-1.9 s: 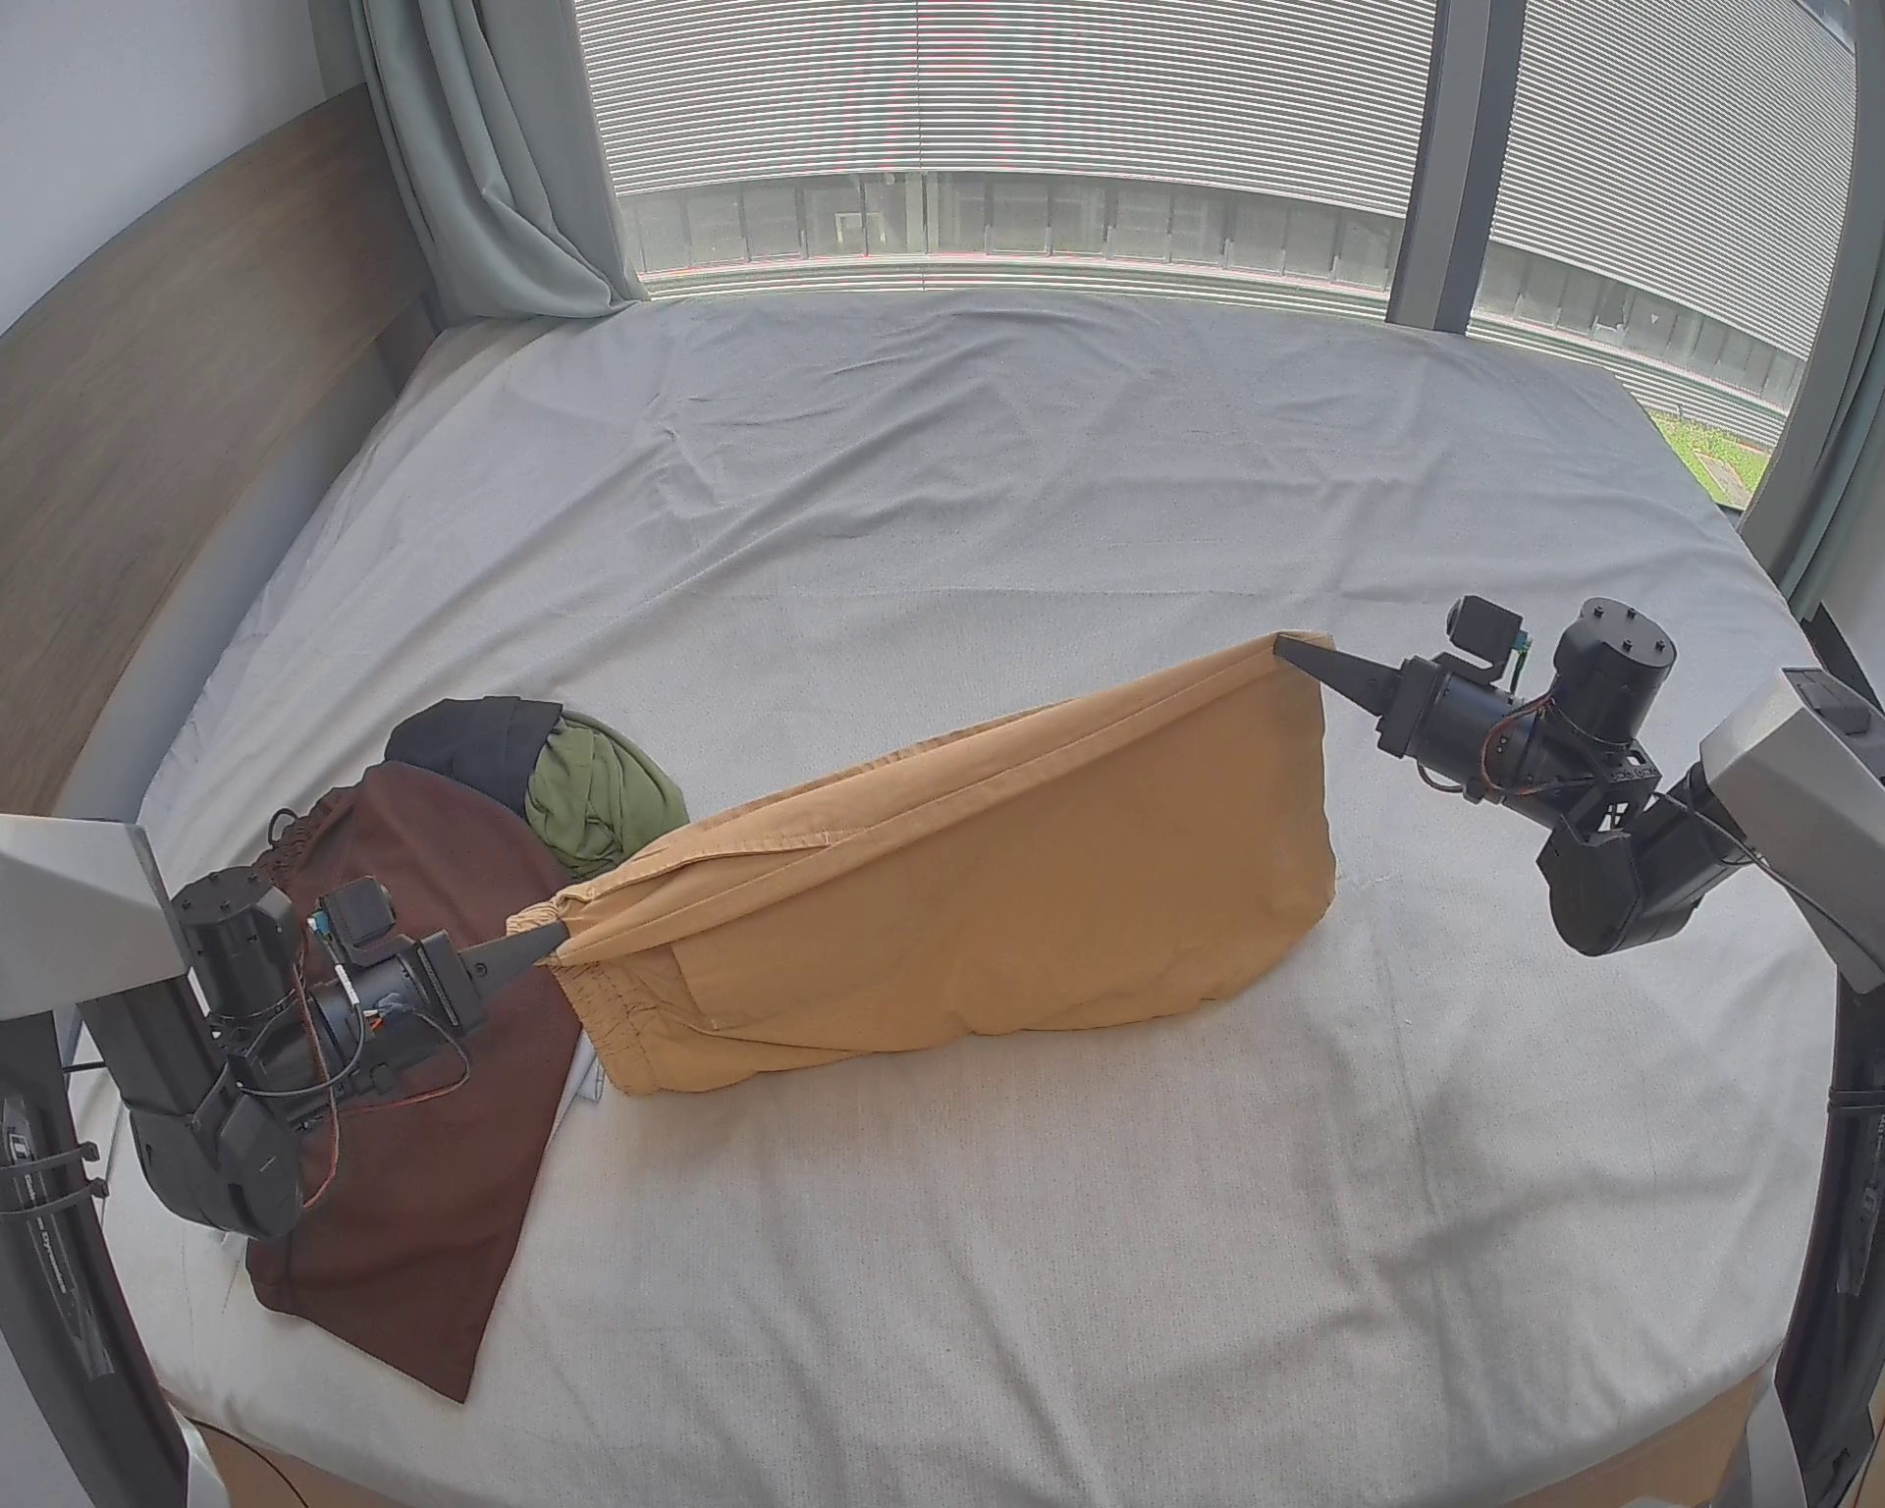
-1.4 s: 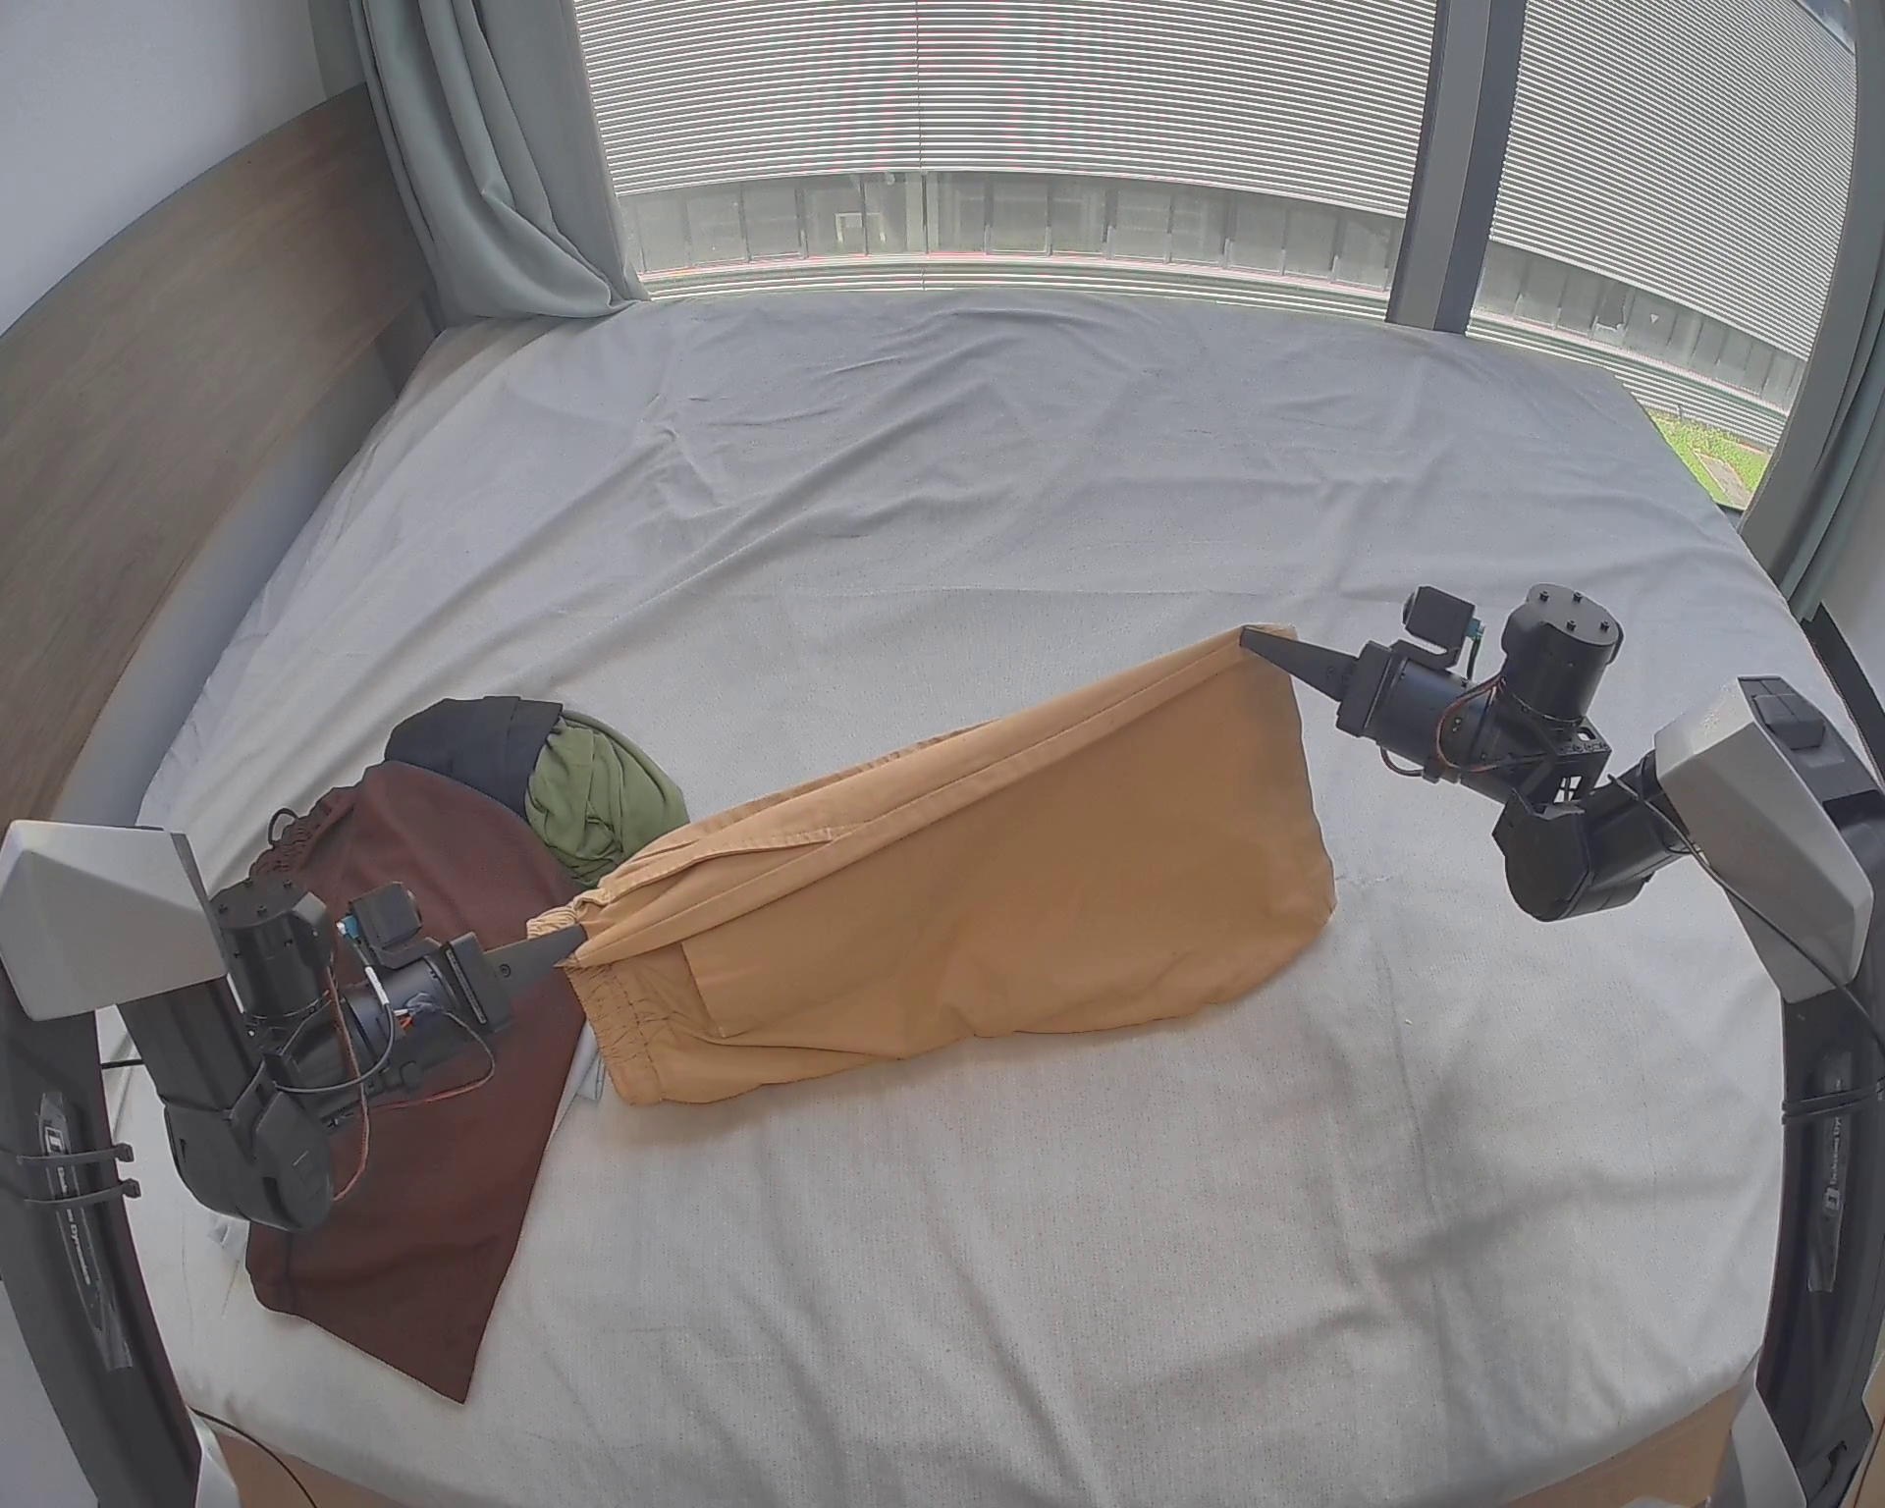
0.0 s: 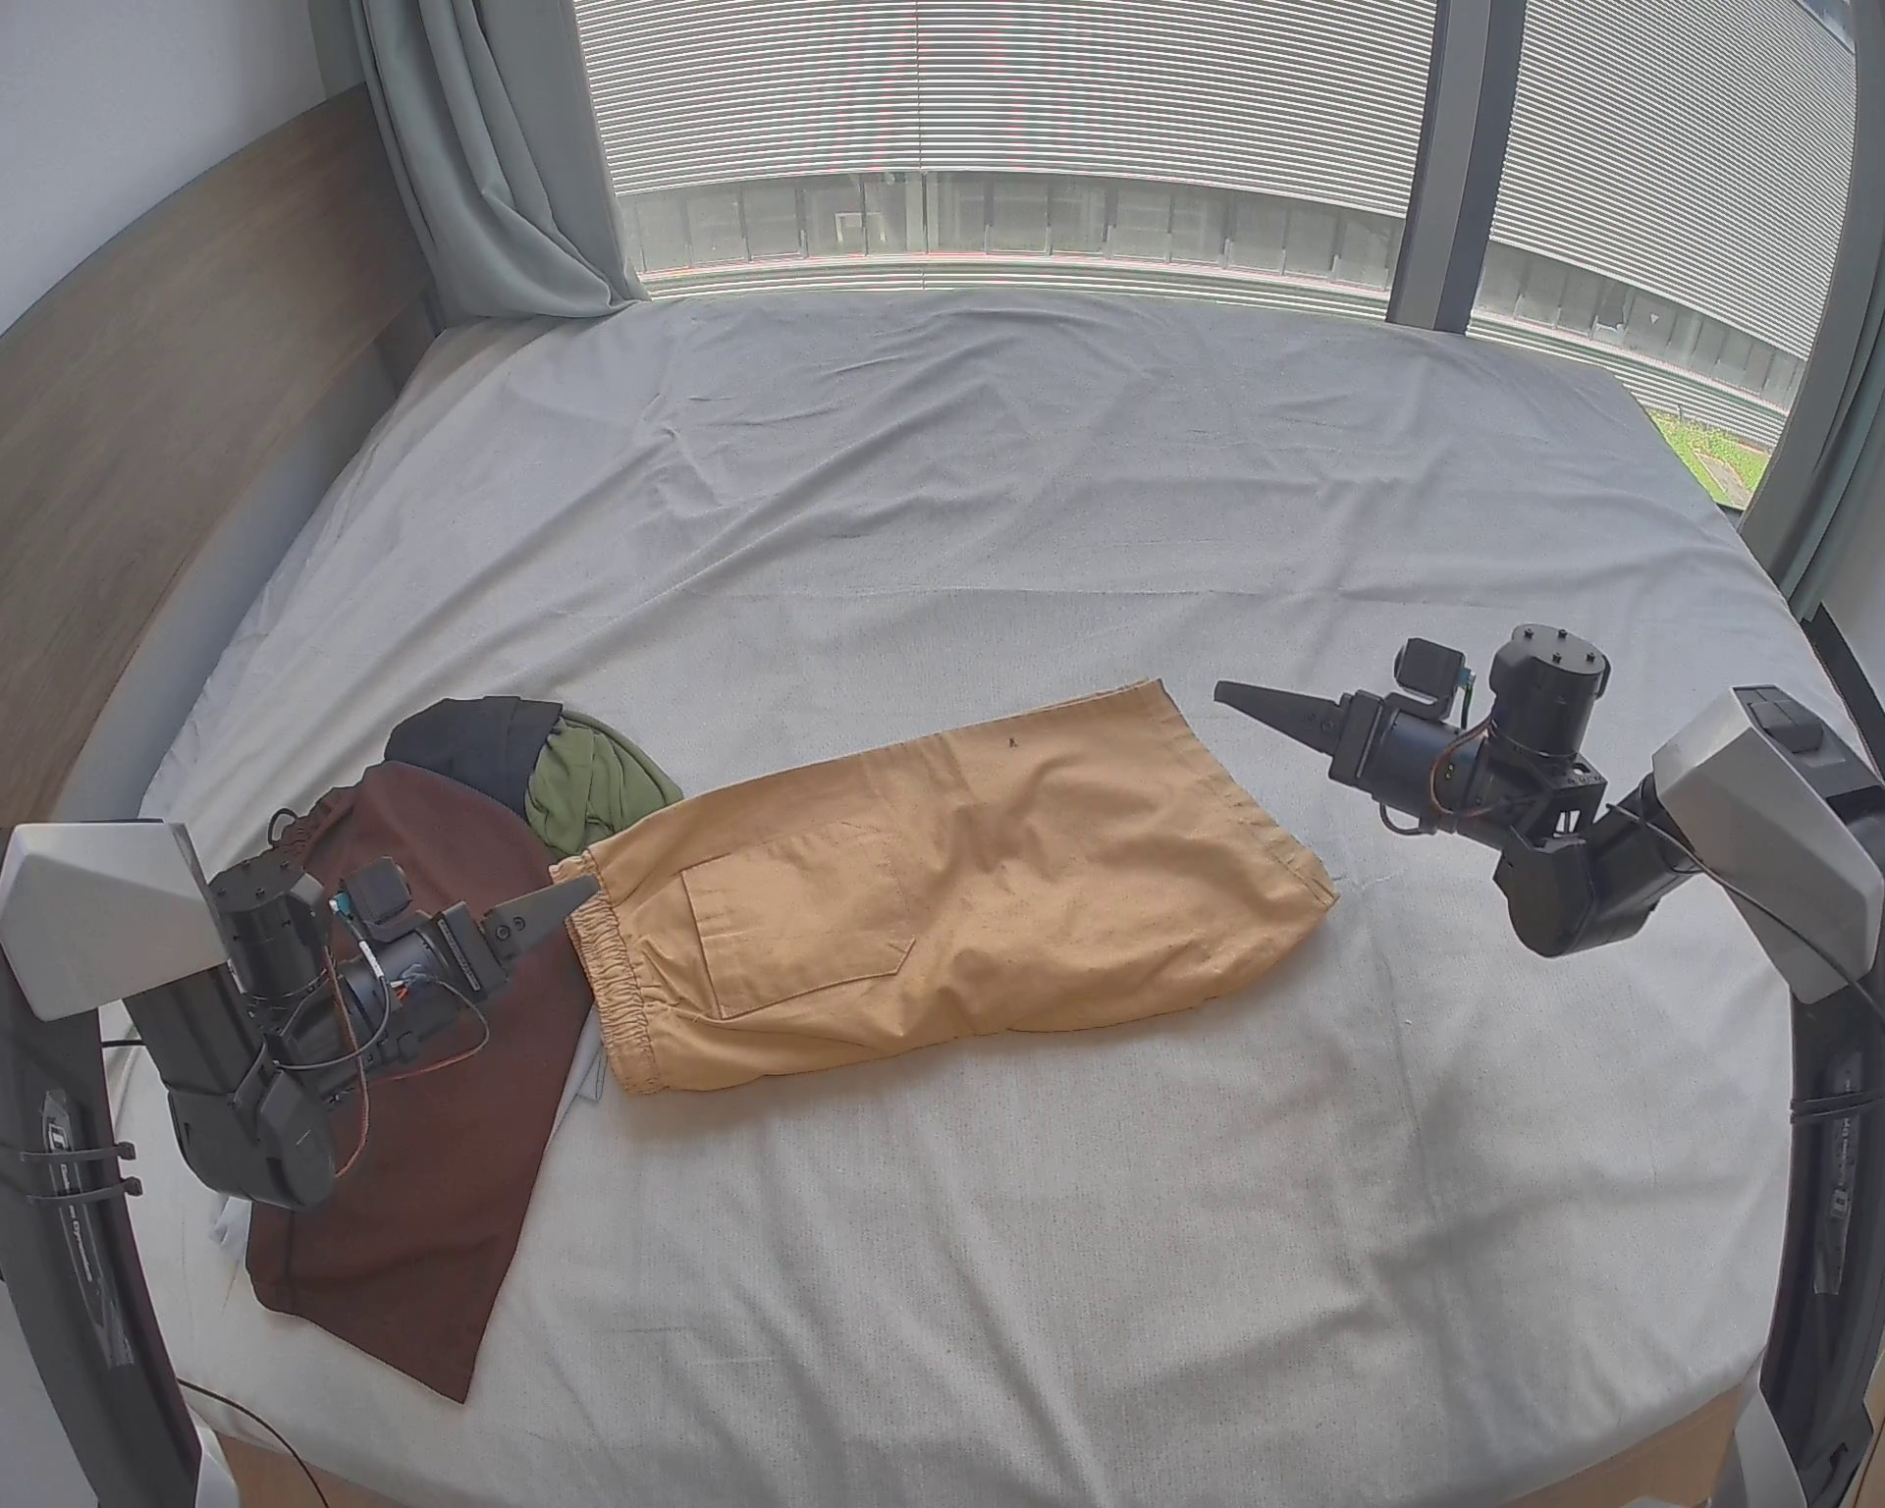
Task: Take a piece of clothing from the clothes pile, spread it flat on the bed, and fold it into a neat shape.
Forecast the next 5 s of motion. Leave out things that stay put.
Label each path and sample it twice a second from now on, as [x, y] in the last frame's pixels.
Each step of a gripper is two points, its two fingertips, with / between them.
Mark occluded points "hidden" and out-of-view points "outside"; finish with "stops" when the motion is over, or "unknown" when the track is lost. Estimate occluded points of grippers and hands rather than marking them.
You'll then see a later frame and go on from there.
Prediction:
tan shorts: [951, 889] [951, 889] [951, 889] [951, 889] [951, 889] [951, 889] [951, 889] [951, 889] [951, 889] [960, 904] [984, 946]
robot's right gripper: [1222, 685]/[1263, 705] [1267, 796]/[1301, 813] [1227, 865]/[1267, 881] [1197, 943]/[1243, 951] [1186, 987]/[1233, 996] [1148, 978]/[1202, 991] [1094, 965]/[1153, 982] [1084, 958]/[1129, 974] [1107, 974]/[1110, 975] [1121, 1004]/[1125, 1005] [1146, 1049]/[1150, 1049]

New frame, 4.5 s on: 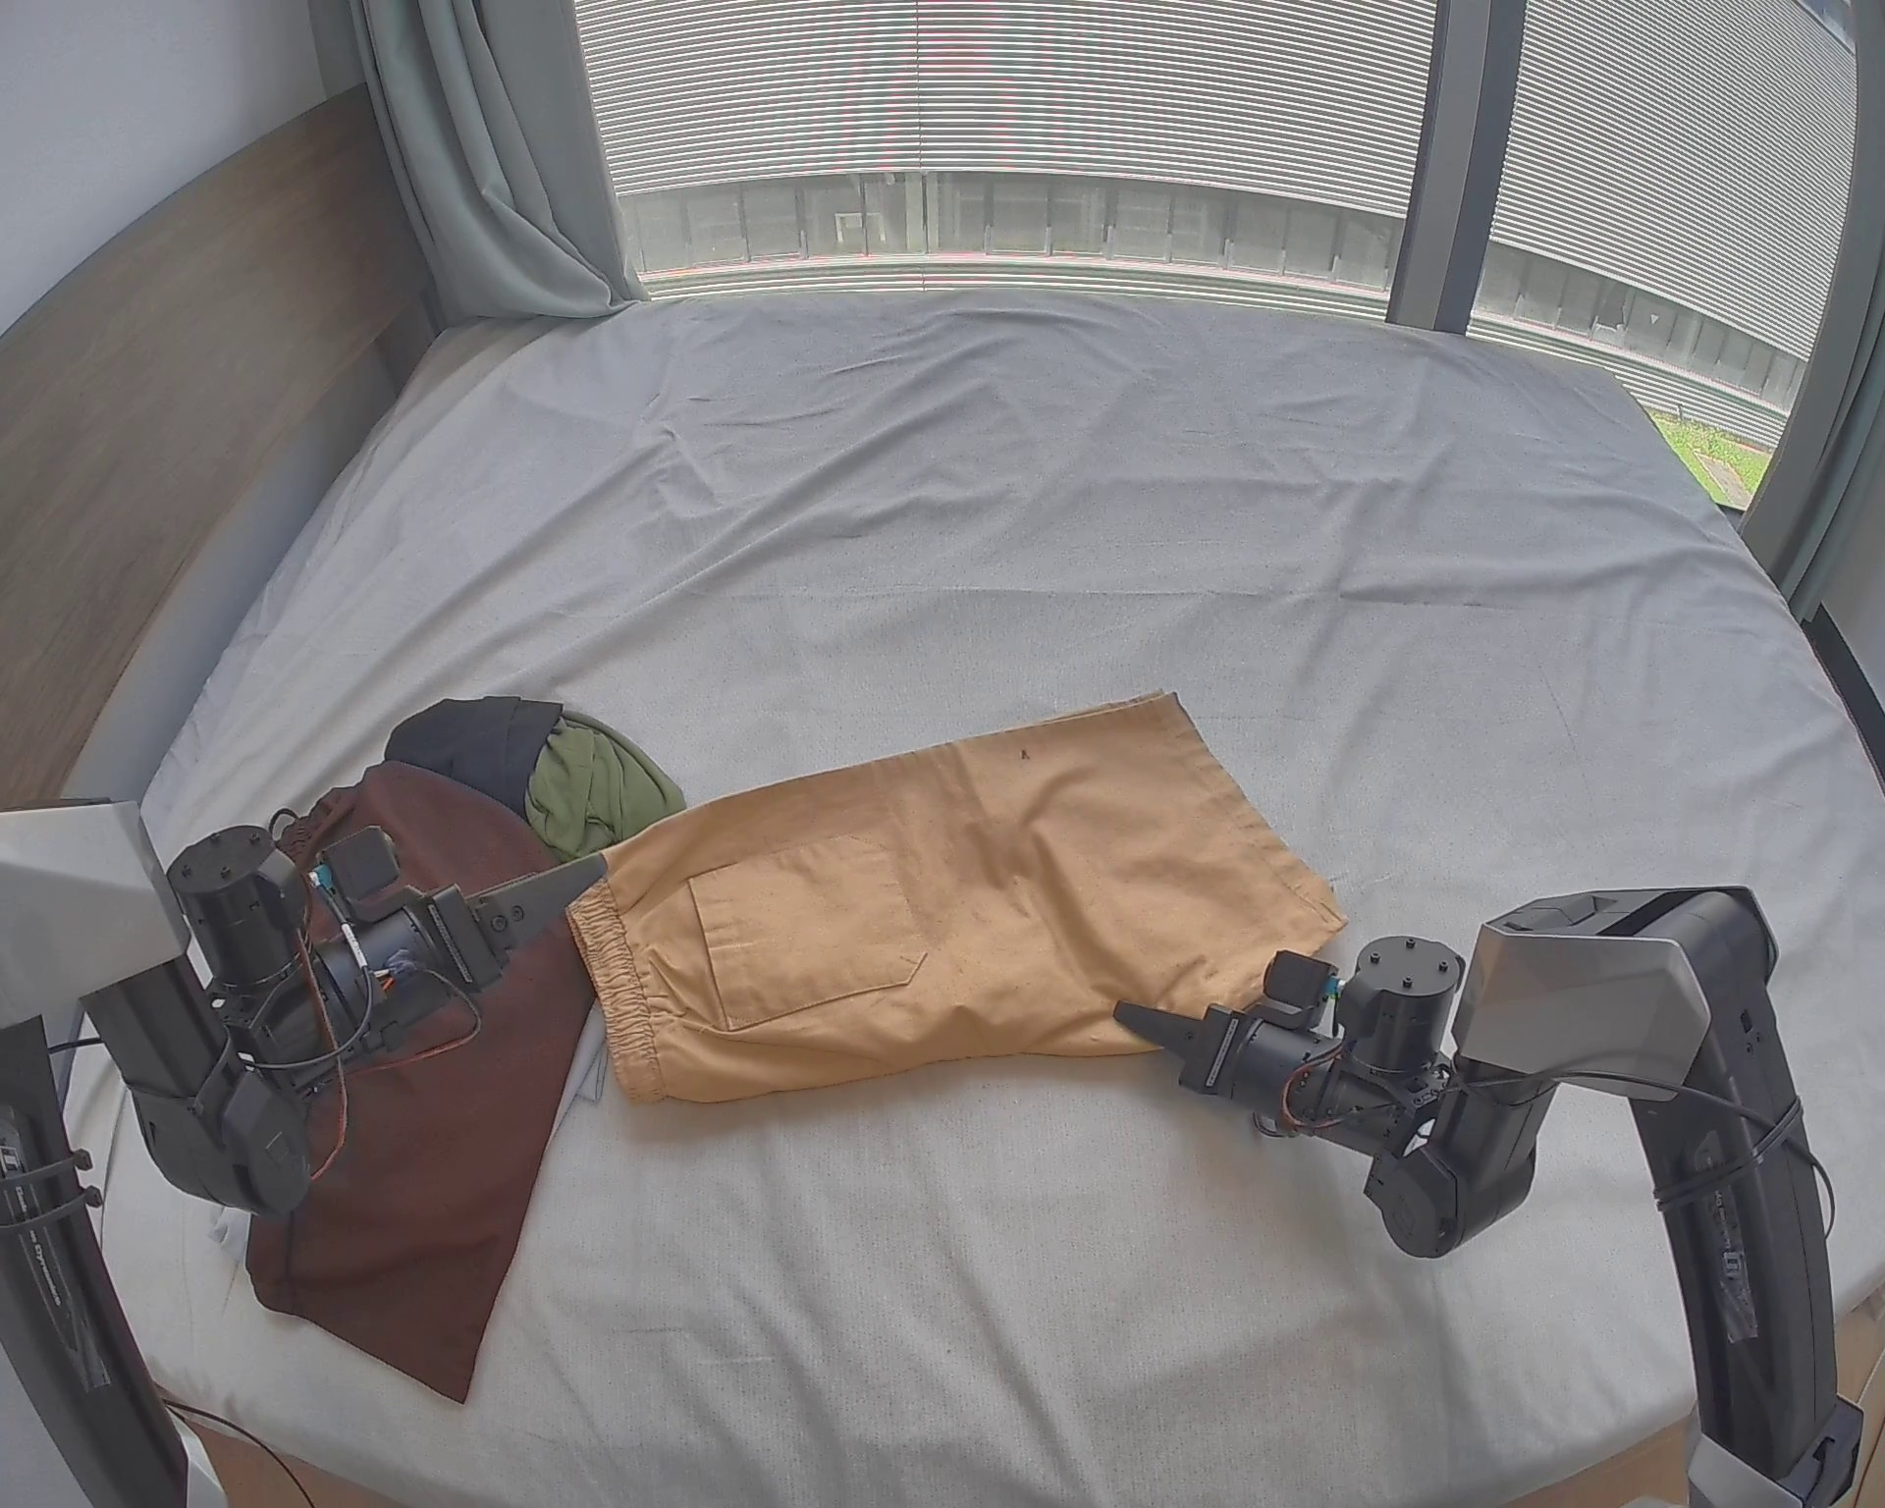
tan shorts: [960, 904] [984, 946] [1013, 986] [1043, 1026] [1054, 1043] stops
robot's left gripper: [537, 884]/[600, 868] [557, 897]/[621, 882] [567, 901]/[632, 888] [572, 897]/[642, 897] [583, 902]/[649, 907] [578, 898]/[641, 907] [580, 904]/[647, 922] [599, 941]/[666, 962] [620, 993]/[688, 1014] [635, 1052]/[704, 1067] [647, 1089]/[720, 1095]
robot's right gripper: [1121, 1004]/[1125, 1005] [1146, 1049]/[1150, 1049] [1196, 1112]/[1200, 1112] [1233, 1163]/[1238, 1163] [1192, 1169]/[1272, 1165] [1189, 1251]/[1271, 1226] [1220, 1191]/[1287, 1159] [1266, 1042]/[1326, 1029] [1282, 1016]/[1341, 1007] [1277, 1027]/[1337, 1017] [1270, 1043]/[1331, 1033]

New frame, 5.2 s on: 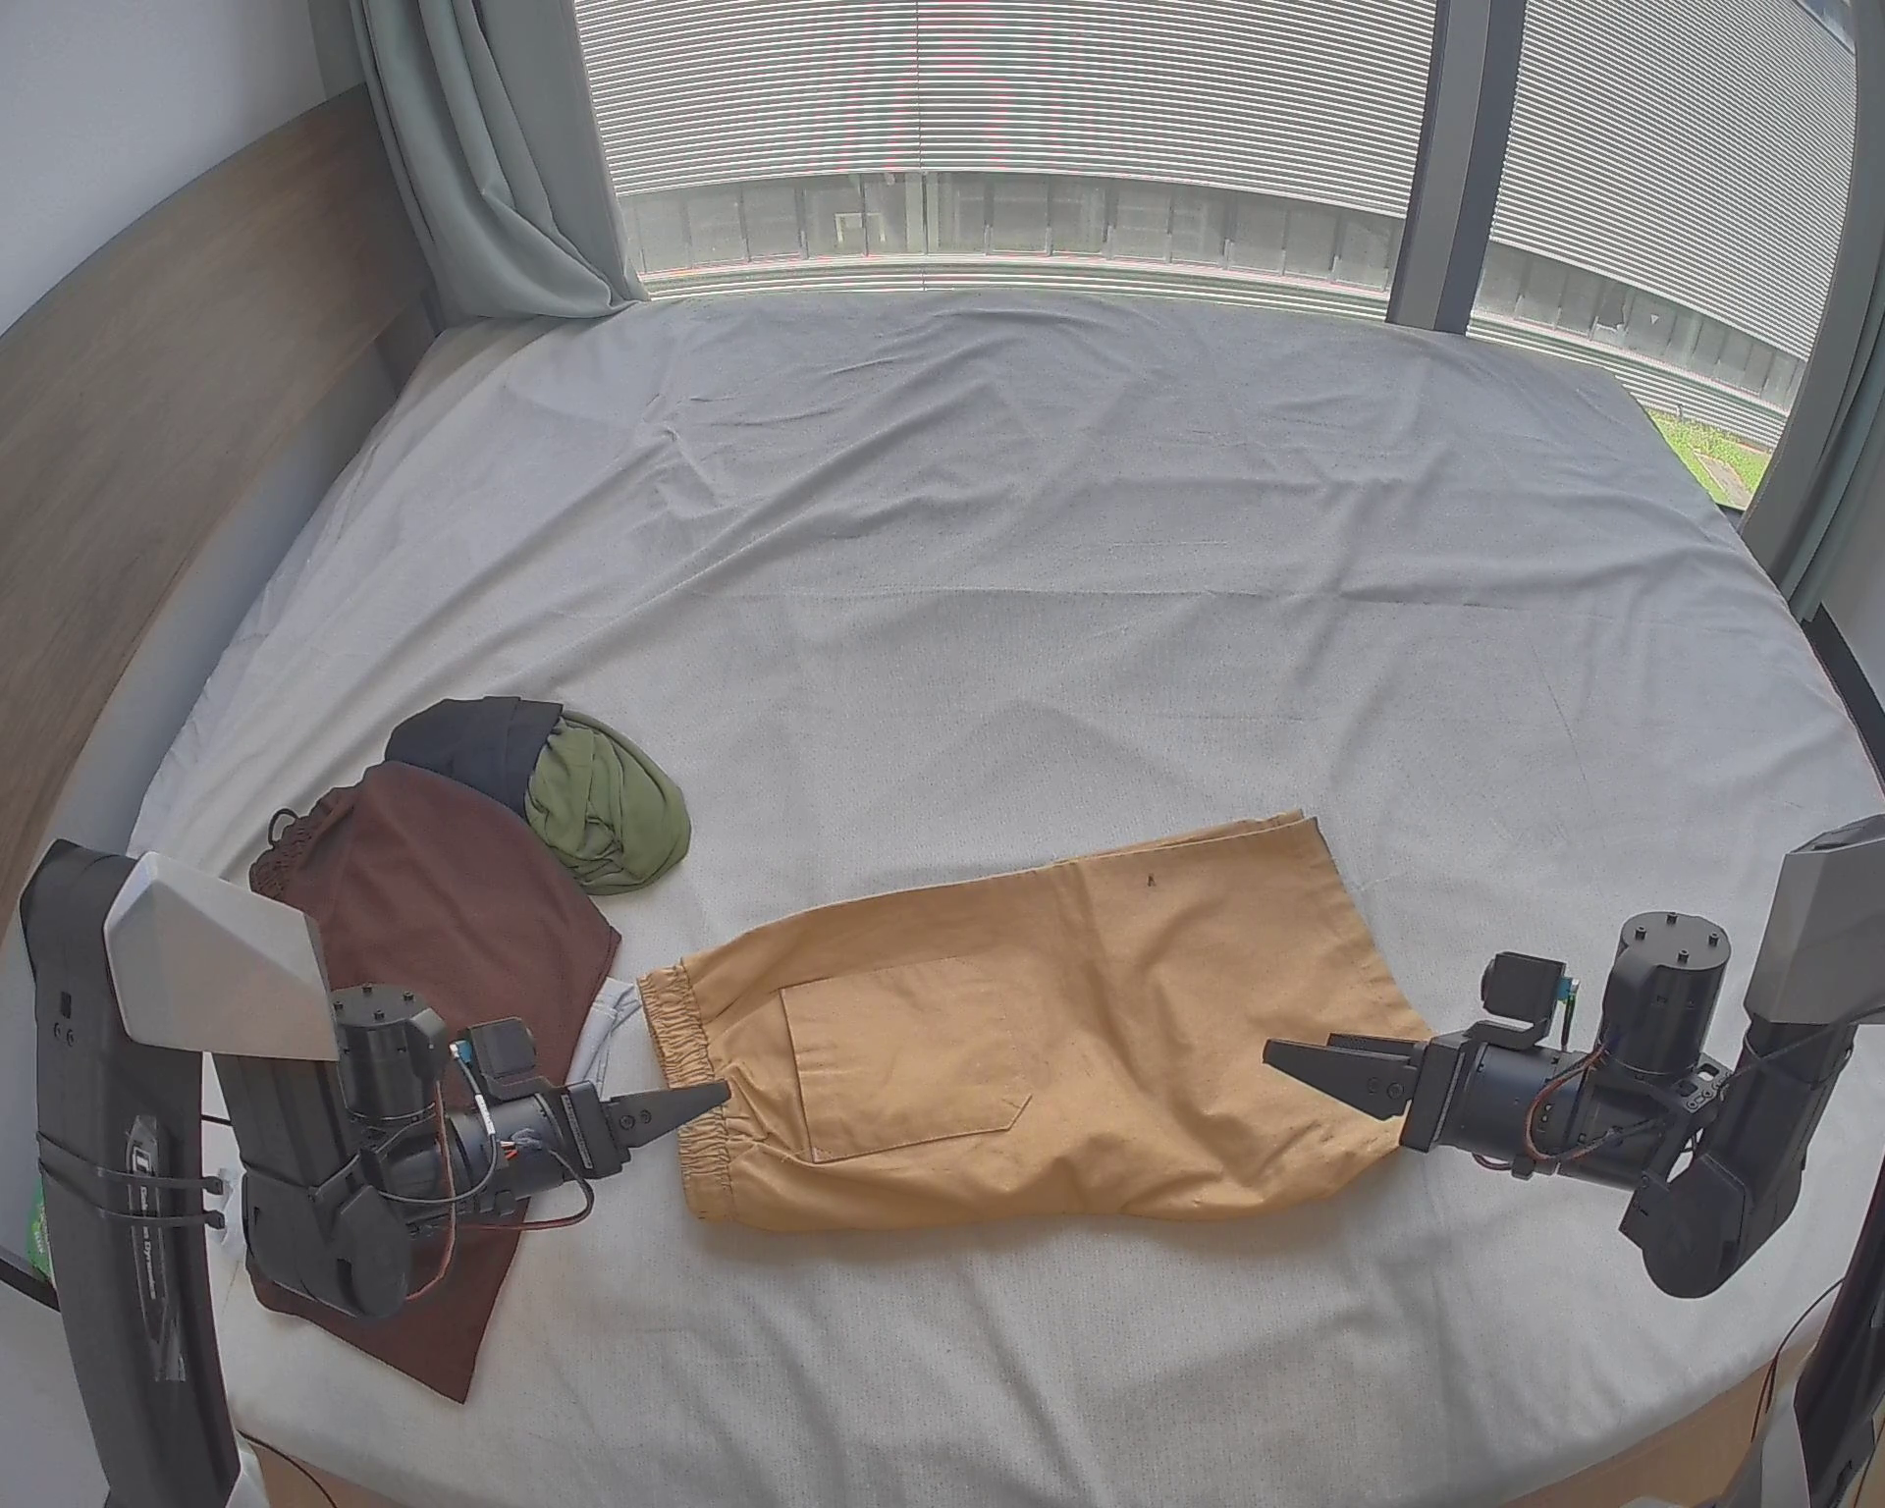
tan shorts: [1054, 1043] [1054, 1043] [1054, 1043] [1046, 1043] [1029, 1043] [1013, 1041] [1004, 1040] [1002, 1041] [995, 1044] [971, 1055] [927, 1071]
robot's left gripper: [657, 1102]/[726, 1094] [684, 1120]/[757, 1104] [707, 1126]/[780, 1096] [742, 1104]/[774, 1088] [752, 1097]/[761, 1092] [694, 1053]/[701, 1048] [690, 1045]/[697, 1040] [690, 1043]/[698, 1038] [690, 1054]/[697, 1050] [661, 1060]/[667, 1058] [596, 1052]/[600, 1050]
robot's right gripper: [1270, 1044]/[1332, 1035] [1265, 1054]/[1327, 1045] [1262, 1061]/[1326, 1051] [1261, 1063]/[1324, 1054] [1261, 1065]/[1323, 1056] [1253, 1089]/[1319, 1075] [1217, 1172]/[1288, 1151] [1206, 1199]/[1279, 1179] [1210, 1184]/[1282, 1162] [1215, 1167]/[1286, 1143] [1216, 1162]/[1287, 1139]

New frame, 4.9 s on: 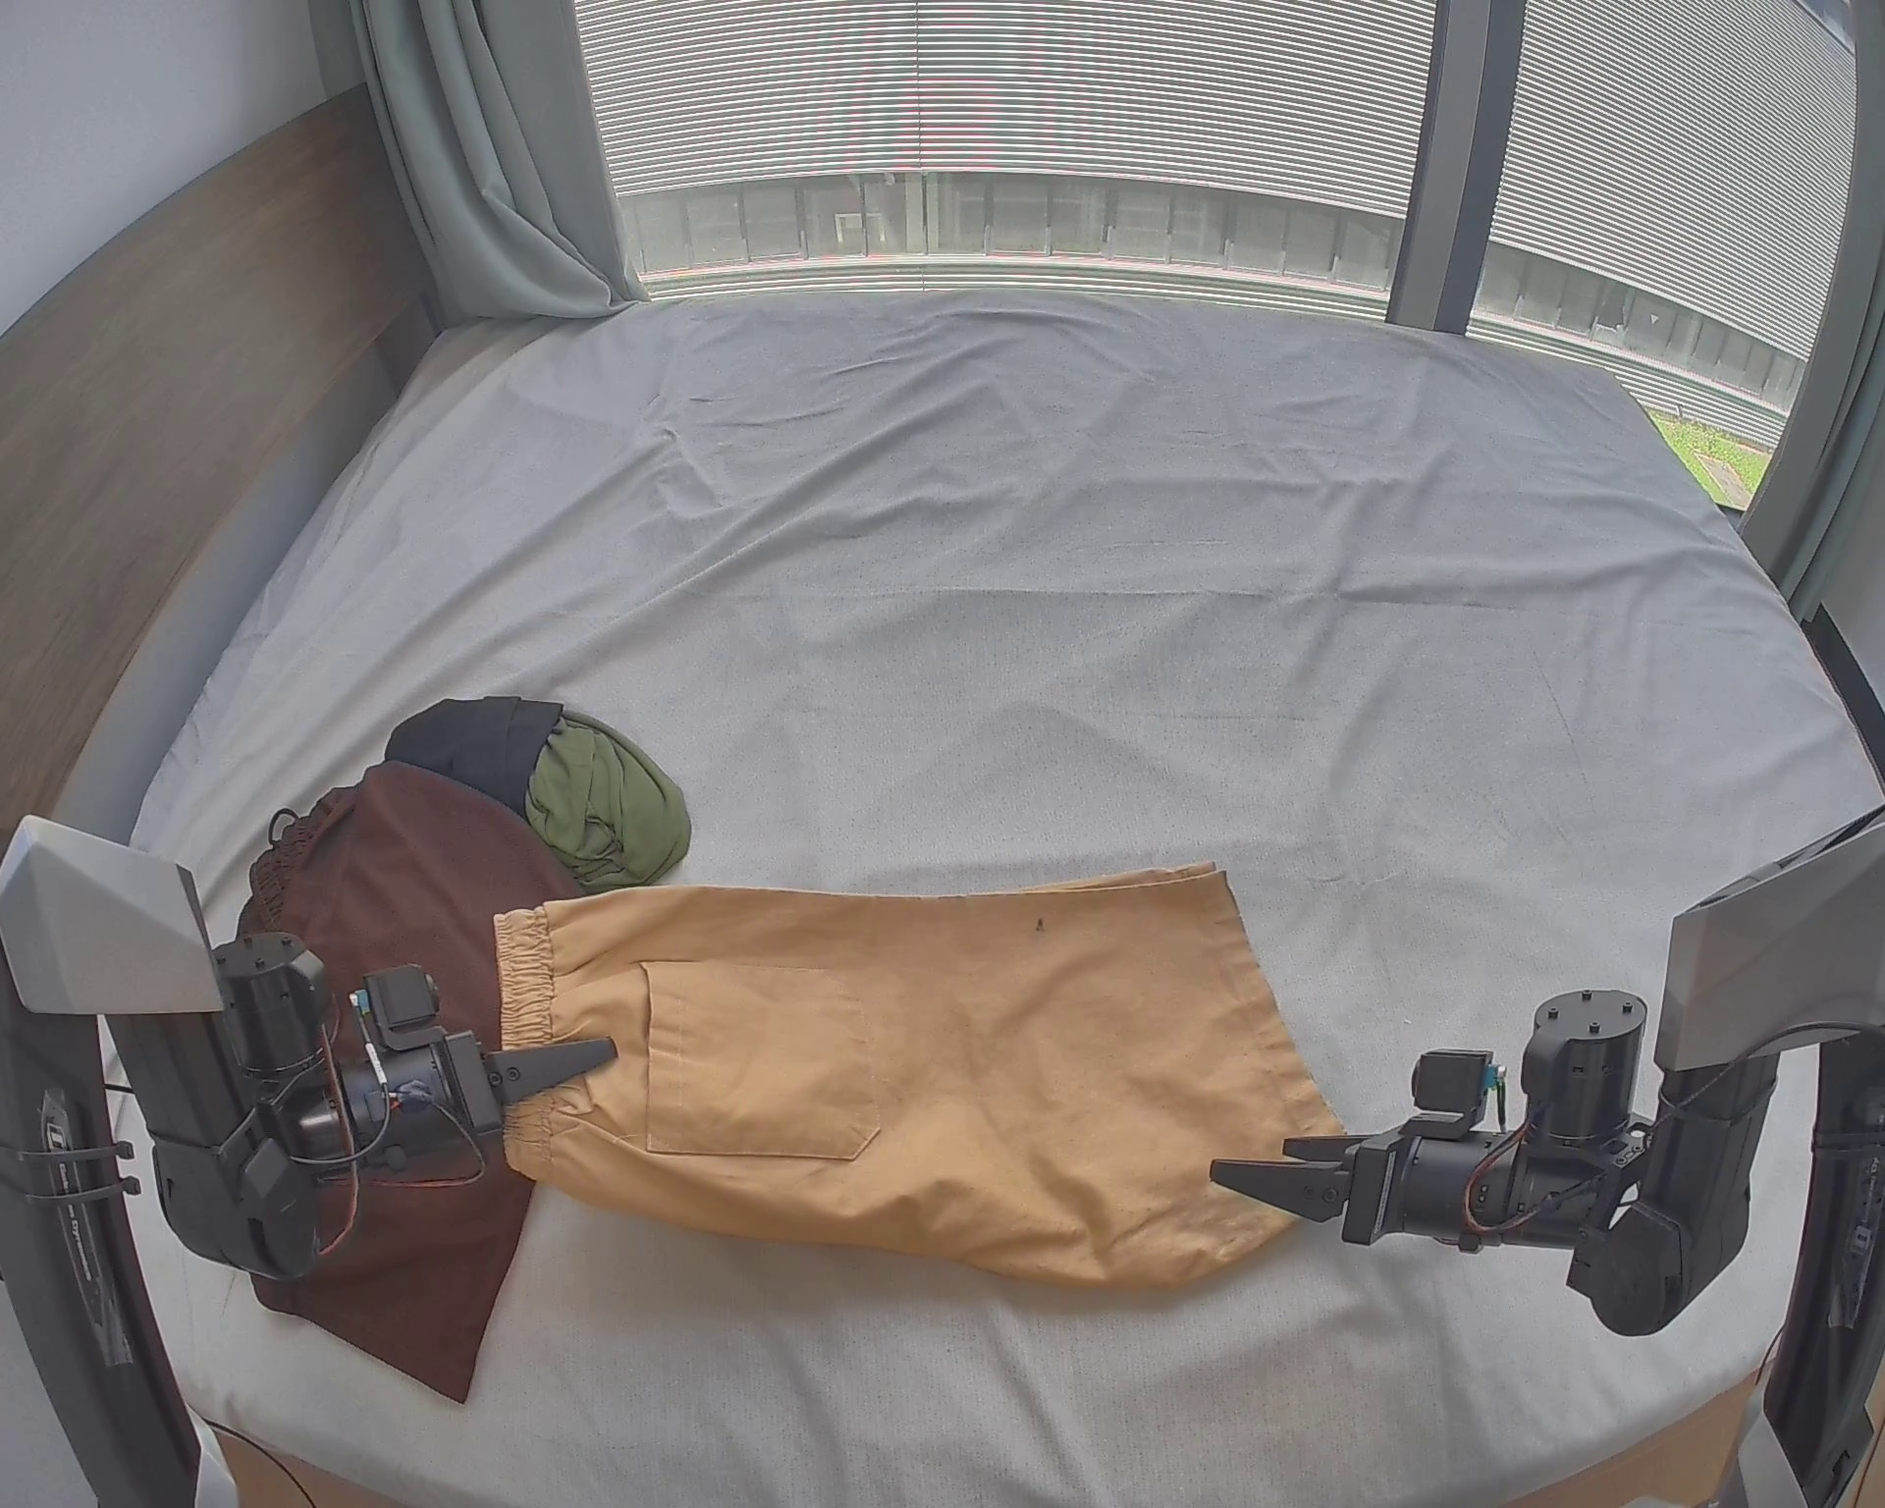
tan shorts: [934, 1069] [898, 1078] [913, 1078] [933, 1076] [974, 1070] [1011, 1073] [1044, 1079] [1063, 1083] [1068, 1087] [1078, 1092] [1084, 1093]
robot's left gripper: [609, 1053]/[613, 1051] [571, 1043]/[574, 1041] [626, 1030]/[630, 1029] [682, 1021]/[687, 1021] [772, 997]/[778, 996] [872, 983]/[879, 981] [986, 1022]/[994, 1020] [1053, 1022]/[1061, 1019] [1076, 1050]/[1084, 1047] [1062, 1056]/[1116, 1038] [1036, 1040]/[1105, 1015]
robot's right gripper: [1216, 1164]/[1287, 1140] [1218, 1158]/[1289, 1134] [1220, 1152]/[1291, 1129] [1223, 1146]/[1294, 1121] [1229, 1125]/[1298, 1099] [1239, 1094]/[1308, 1070] [1254, 1056]/[1322, 1037] [1266, 1028]/[1332, 1014] [1270, 1022]/[1335, 1008] [1270, 1021]/[1336, 1008] [1257, 1037]/[1323, 1020]

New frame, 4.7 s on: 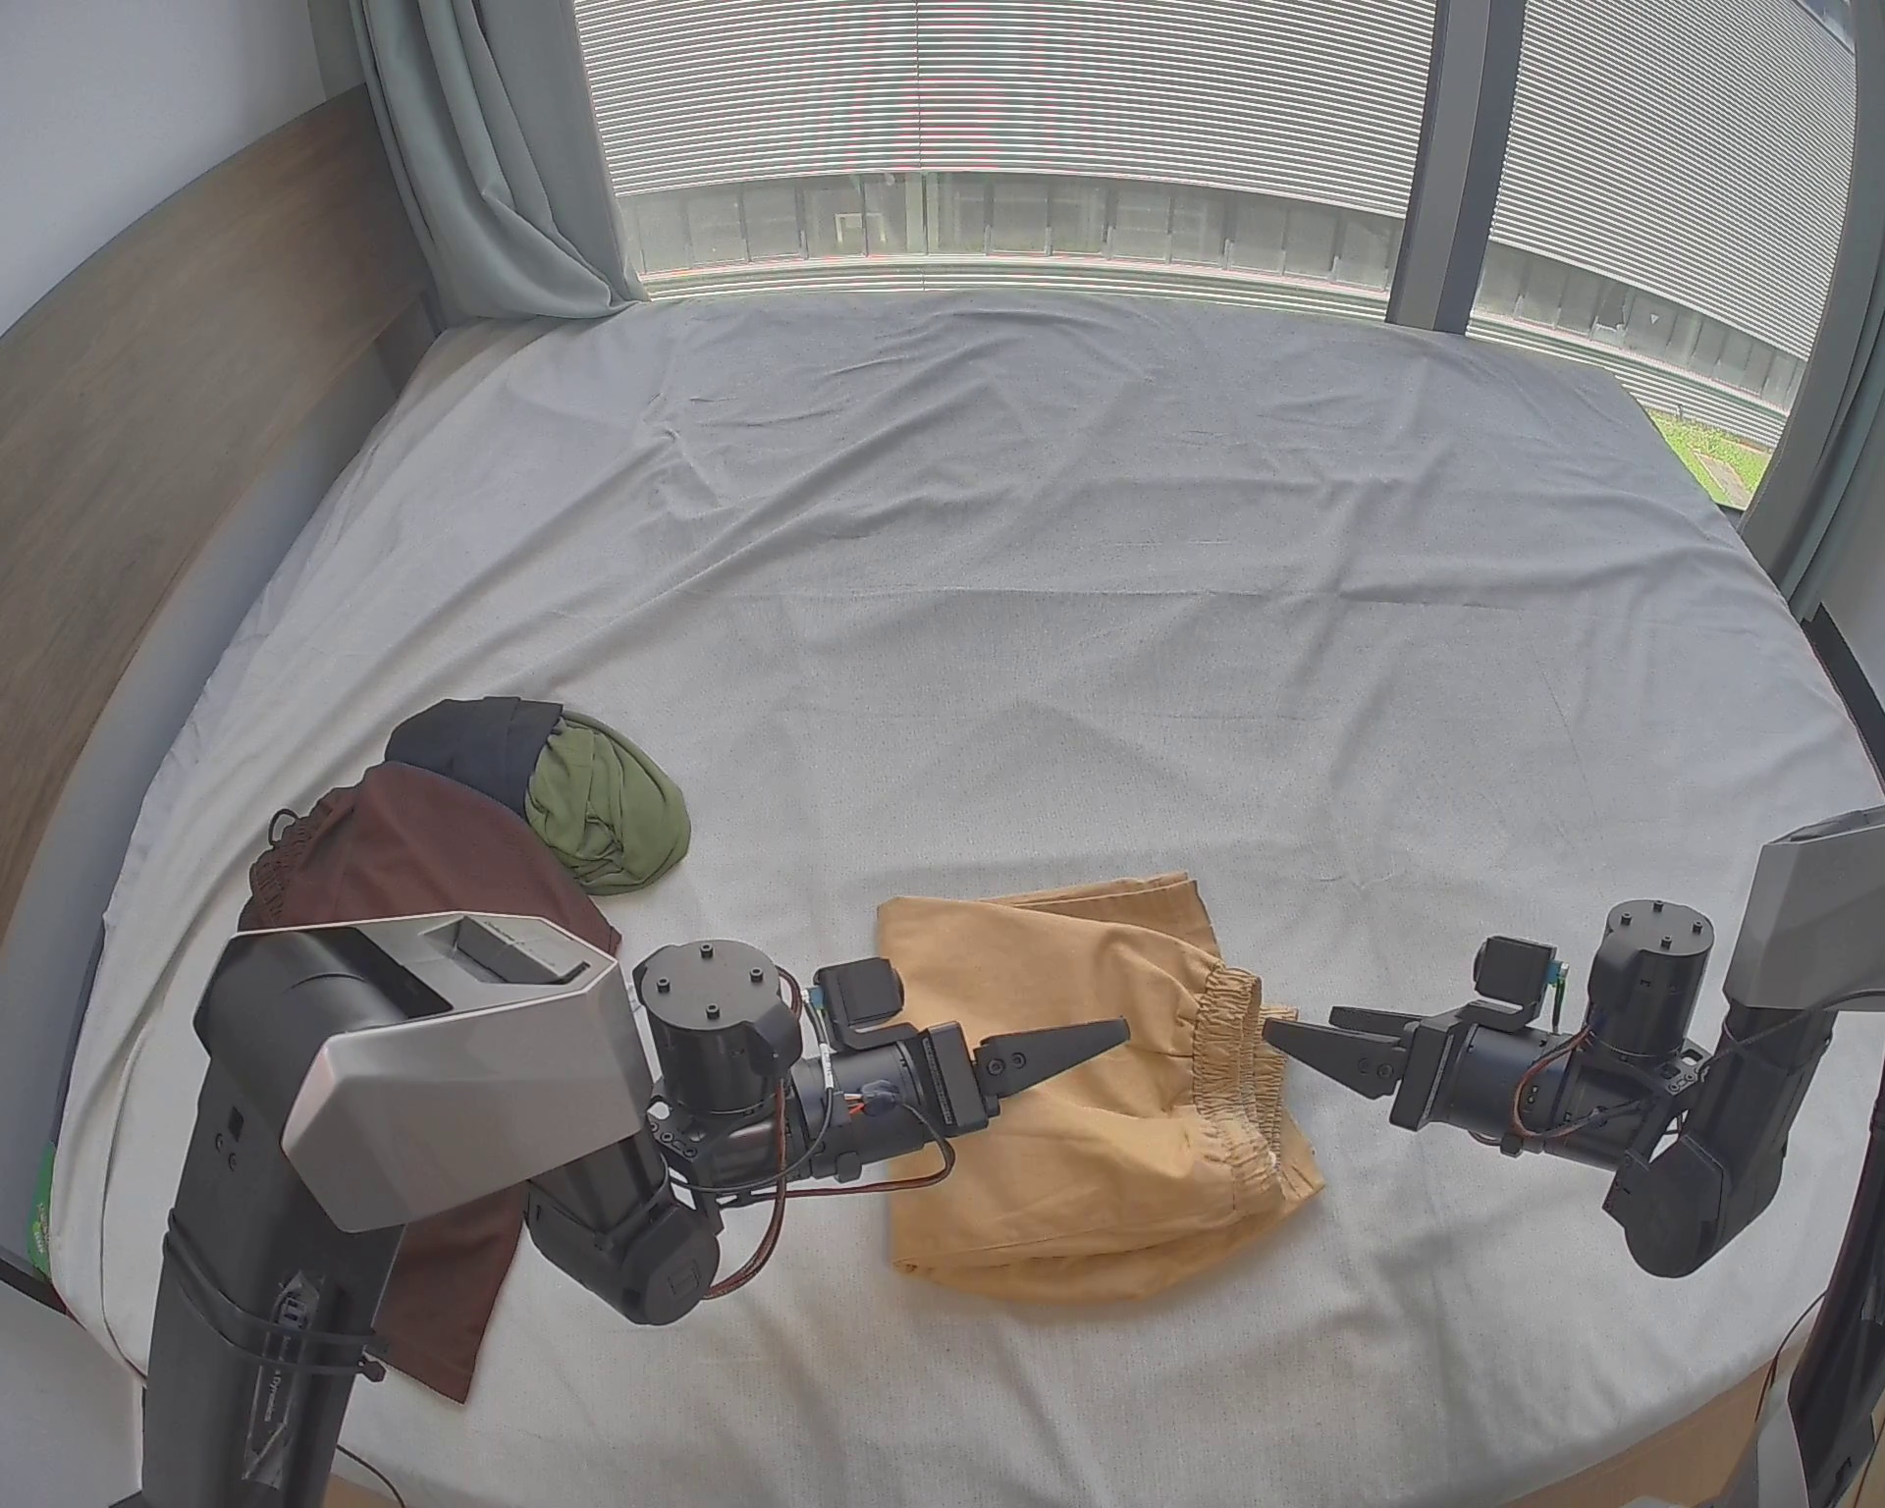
robot's left gripper: [1054, 1057]/[1121, 1034] [993, 1015]/[1062, 993] [832, 977]/[903, 967] [731, 1013]/[792, 1024] [719, 1034]/[788, 1071] [710, 1025]/[781, 1069] [700, 1007]/[774, 1116] stops
robot's right gripper: [1269, 1023]/[1335, 1010] [1232, 1064]/[1300, 1042] [1169, 1143]/[1239, 1116] [1147, 1204]/[1220, 1175] [1144, 1244]/[1221, 1211] [1177, 1182]/[1253, 1146] [1232, 1136]/[1307, 1099] [1242, 1164]/[1319, 1134] [1216, 1187]/[1293, 1160] [1157, 1190]/[1232, 1173] [1189, 1185]/[1200, 1182]

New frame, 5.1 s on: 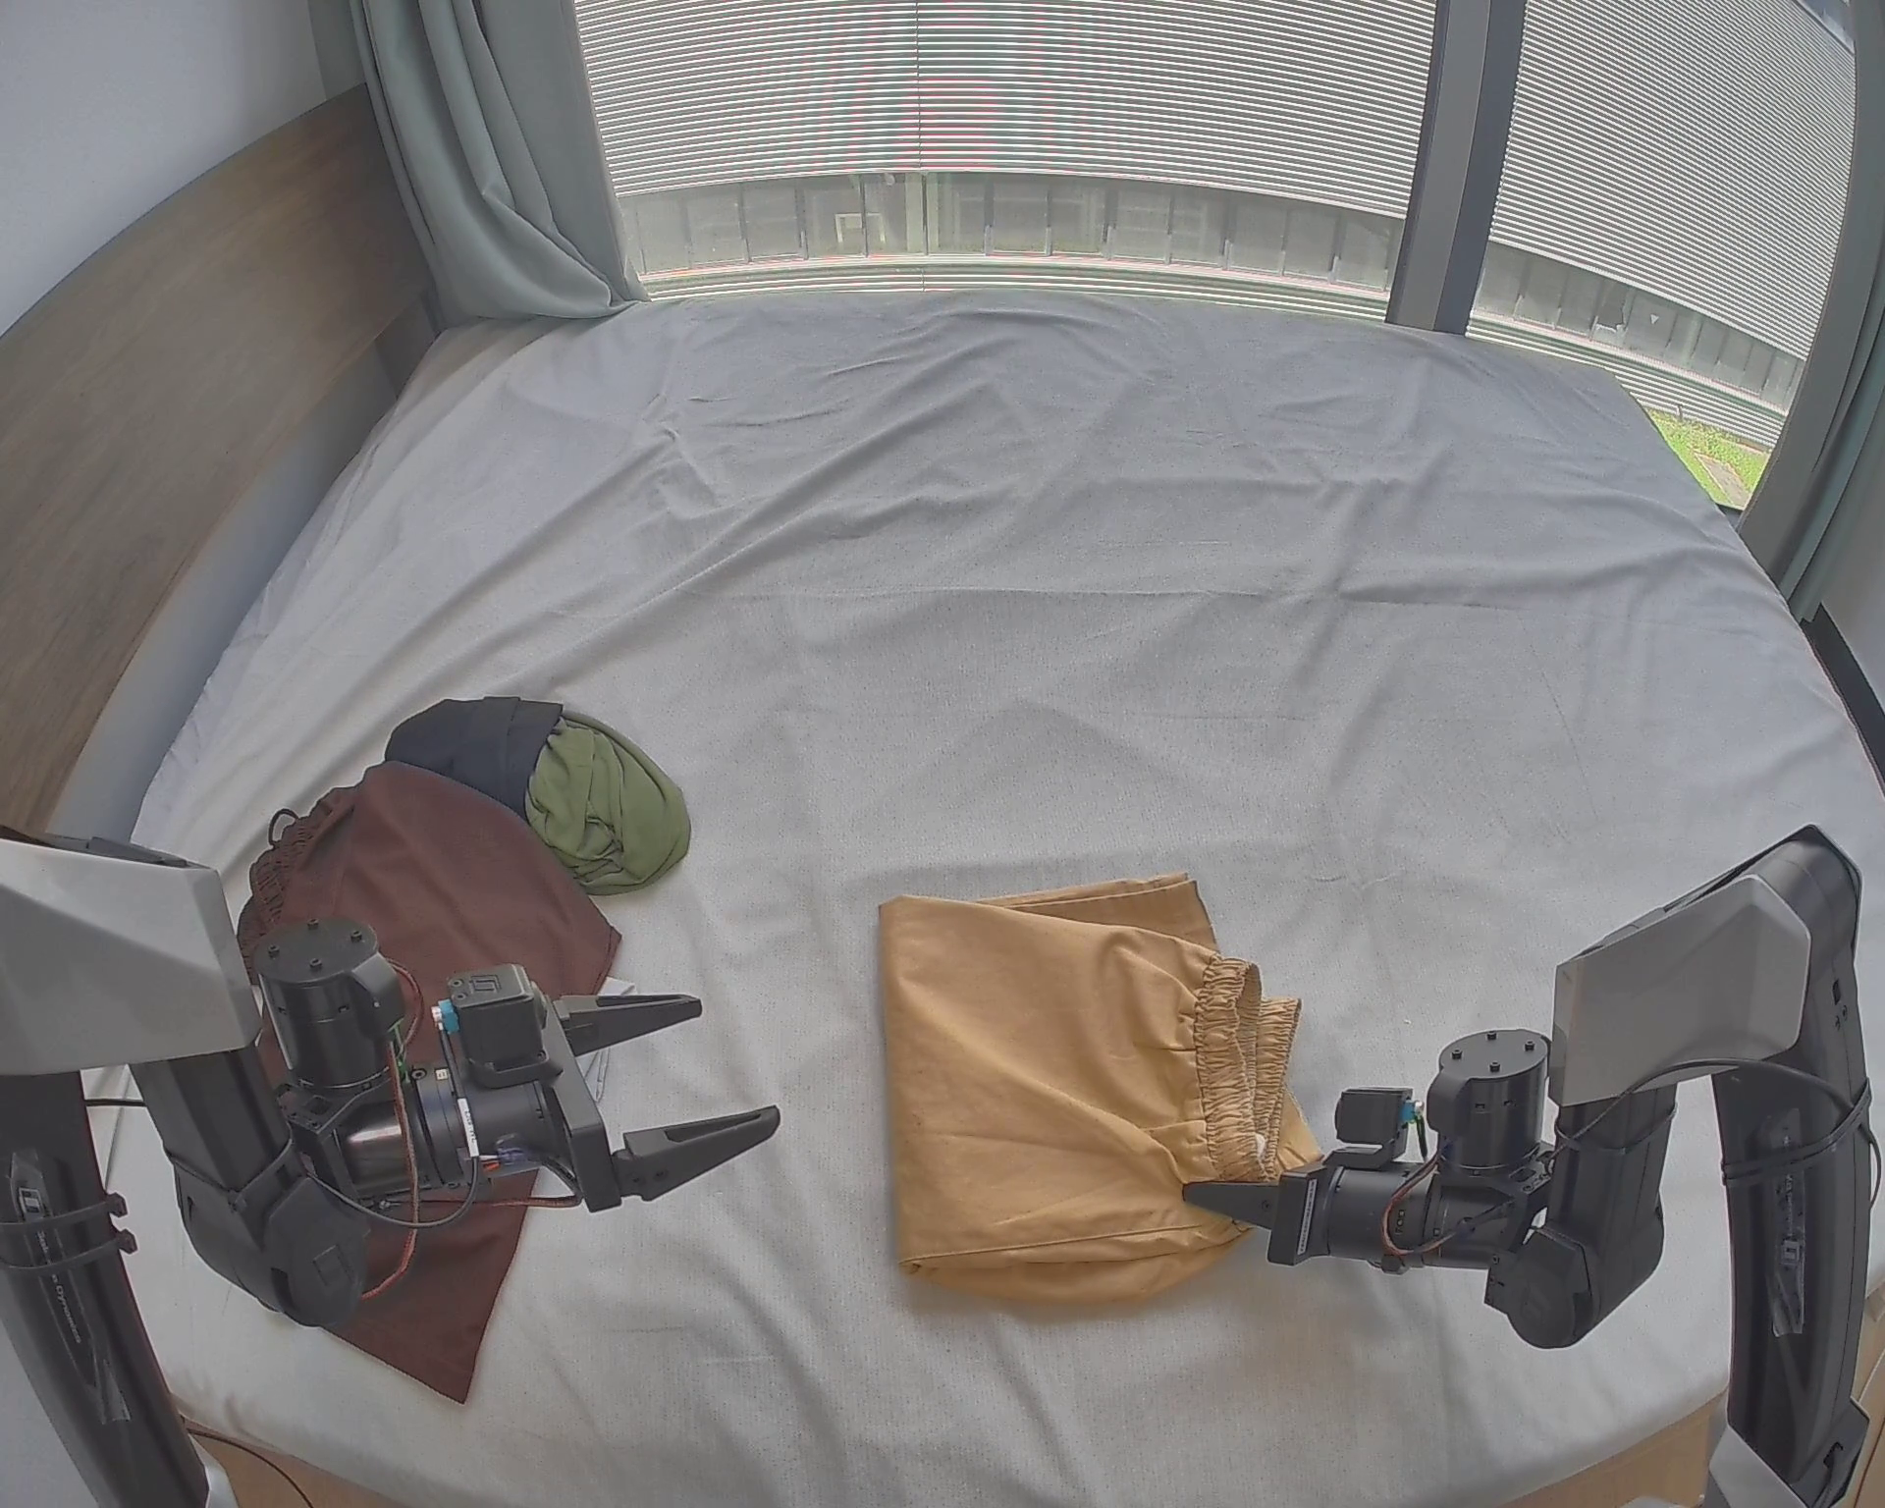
tan shorts: [1081, 1090] [1072, 1084] [1070, 1074] [1064, 1051] [1054, 998] [1041, 911] [1027, 815] [1017, 737] [1022, 724] [1026, 712] [1035, 659]
robot's right gripper: [1189, 1186]/[1201, 1183] [1161, 1153]/[1173, 1148] [1158, 1118]/[1169, 1109] [1149, 1061]/[1160, 1052] [1145, 975]/[1155, 969] [1133, 850]/[1142, 845] [1123, 741]/[1131, 738] [1078, 692]/[1086, 691] [1069, 753]/[1077, 751] [1077, 672]/[1085, 672] [1094, 583]/[1101, 583]

